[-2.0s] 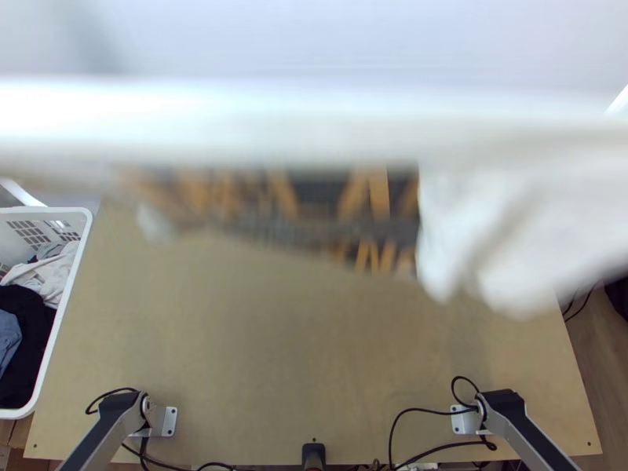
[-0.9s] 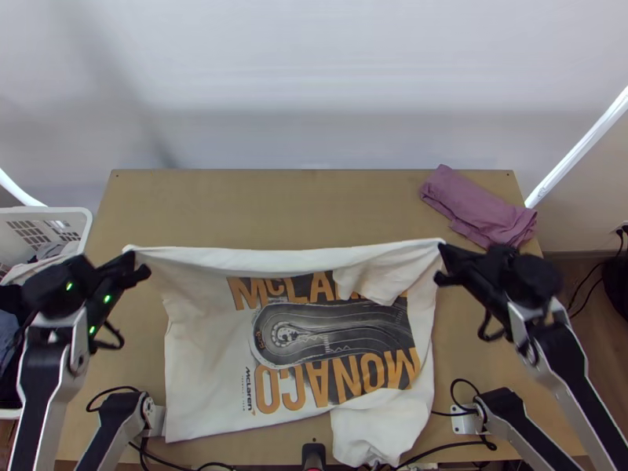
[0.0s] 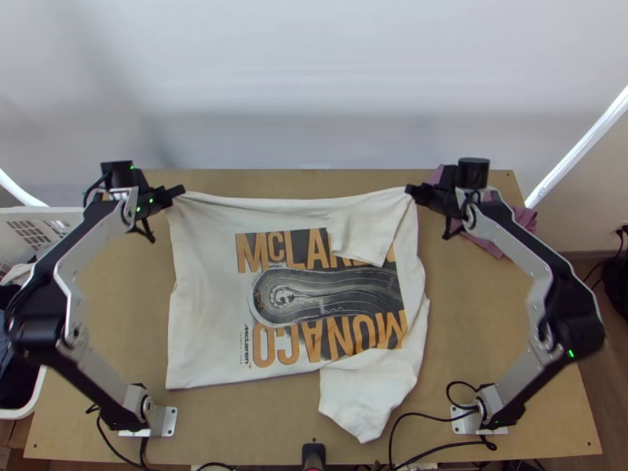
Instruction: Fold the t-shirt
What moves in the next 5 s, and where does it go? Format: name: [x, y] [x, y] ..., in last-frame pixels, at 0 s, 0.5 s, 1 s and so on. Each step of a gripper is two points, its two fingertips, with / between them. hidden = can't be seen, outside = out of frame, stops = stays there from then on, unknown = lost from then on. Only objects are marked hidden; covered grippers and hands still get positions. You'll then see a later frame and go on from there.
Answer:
robot's left gripper: [172, 193]/[172, 193] [178, 189]/[178, 189] [177, 212]/[177, 212] [174, 243]/[174, 243] [177, 271]/[177, 271] [158, 272]/[158, 272] [161, 274]/[161, 274] [161, 275]/[161, 275] [164, 300]/[164, 300] [154, 374]/[154, 374] [163, 371]/[163, 371]
robot's right gripper: [412, 186]/[412, 186] [412, 183]/[412, 183] [415, 198]/[415, 198] [418, 232]/[418, 232] [421, 253]/[421, 253] [442, 301]/[442, 301] [429, 369]/[429, 369] [417, 367]/[417, 367] [409, 359]/[409, 359] stops

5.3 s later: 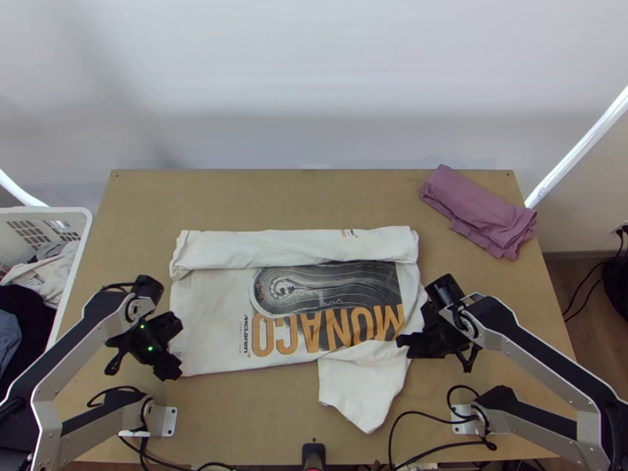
white printed t-shirt: [297, 308] [298, 305] [300, 298] [299, 285] [298, 271] [296, 257] stops
robot's left gripper: [170, 370]/[170, 370] [166, 362]/[166, 362] [168, 320]/[168, 320] [169, 280]/[169, 280] [167, 239]/[167, 239] [170, 223]/[170, 223] [173, 222]/[173, 222] [186, 225]/[186, 225] [166, 236]/[166, 236] [180, 252]/[180, 252] [216, 254]/[216, 254]
robot's right gripper: [407, 353]/[407, 353] [418, 344]/[418, 344] [417, 331]/[417, 331] [414, 295]/[414, 295] [407, 250]/[407, 250] [402, 210]/[402, 210] [403, 211]/[403, 211] [404, 212]/[404, 212] [426, 193]/[426, 193] [421, 193]/[421, 193] [433, 180]/[433, 180]

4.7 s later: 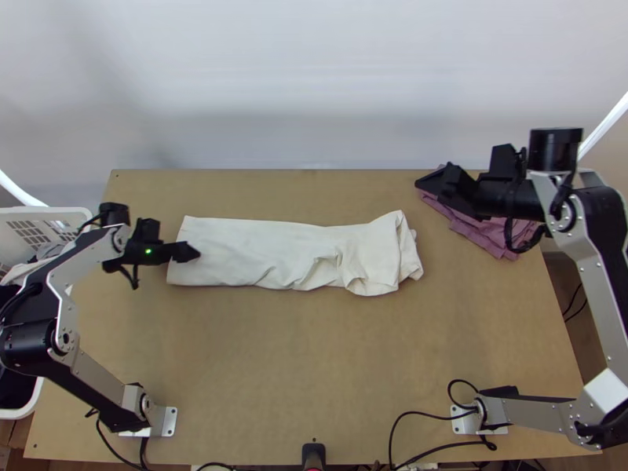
white printed t-shirt: [296, 254] [302, 255] [287, 251] [271, 248] [272, 250] [280, 253] stops
robot's left gripper: [194, 254]/[194, 254] [220, 255]/[220, 255] [129, 263]/[129, 263] [202, 236]/[202, 236] [272, 240]/[272, 240] [311, 230]/[311, 230] [283, 192]/[283, 192] [187, 157]/[187, 157] [136, 158]/[136, 158] [127, 161]/[127, 161] [123, 165]/[123, 165]
robot's right gripper: [427, 186]/[427, 186] [435, 182]/[435, 182] [432, 197]/[432, 197] [430, 203]/[430, 203] [434, 204]/[434, 204] [429, 217]/[429, 217] [384, 241]/[384, 241] [342, 248]/[342, 248] [325, 232]/[325, 232] [335, 234]/[335, 234] [330, 245]/[330, 245]

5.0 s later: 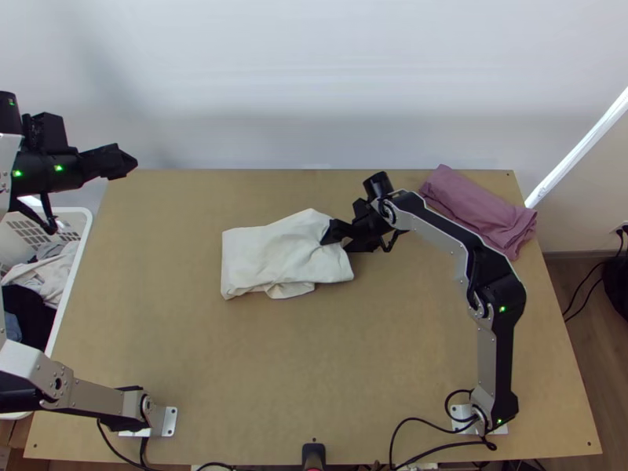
white printed t-shirt: [285, 255] [276, 258] [276, 250] [341, 210] [407, 170] [461, 142] [471, 167] [480, 190] [488, 208] stops
robot's left gripper: [123, 165]/[123, 165] [115, 167]/[115, 167] [109, 171]/[109, 171] [108, 171]/[108, 171] [109, 170]/[109, 170] [112, 169]/[112, 169] [119, 168]/[119, 168] [123, 168]/[123, 168] [123, 168]/[123, 168] [117, 167]/[117, 167] [96, 163]/[96, 163]
robot's right gripper: [330, 245]/[330, 245] [296, 254]/[296, 254] [303, 231]/[303, 231] [355, 180]/[355, 180] [454, 107]/[454, 107] [481, 119]/[481, 119] [499, 146]/[499, 146] [527, 187]/[527, 187] [582, 196]/[582, 196] [537, 157]/[537, 157] [532, 200]/[532, 200]

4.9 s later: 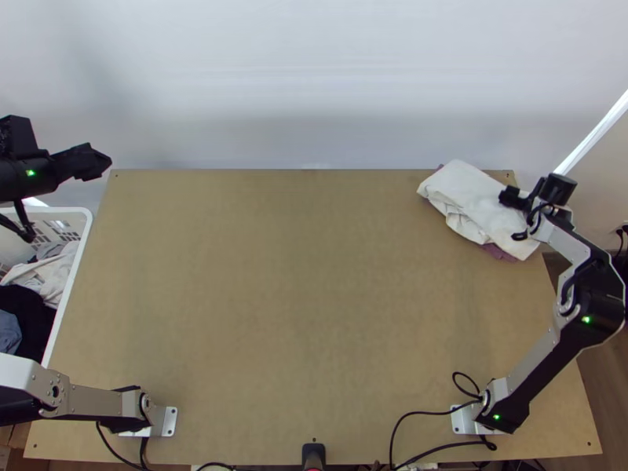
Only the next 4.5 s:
robot's left gripper: [97, 163]/[97, 163] [96, 163]/[96, 163] [83, 163]/[83, 163] [23, 138]/[23, 138] outside [6, 269]/[6, 269] [52, 281]/[52, 281] [82, 302]/[82, 302] [82, 304]/[82, 304] unknown
robot's right gripper: [532, 194]/[532, 194] [558, 184]/[558, 184] [543, 204]/[543, 204] [573, 166]/[573, 166] outside outside [527, 267]/[527, 267] [461, 282]/[461, 282] [472, 282]/[472, 282] unknown

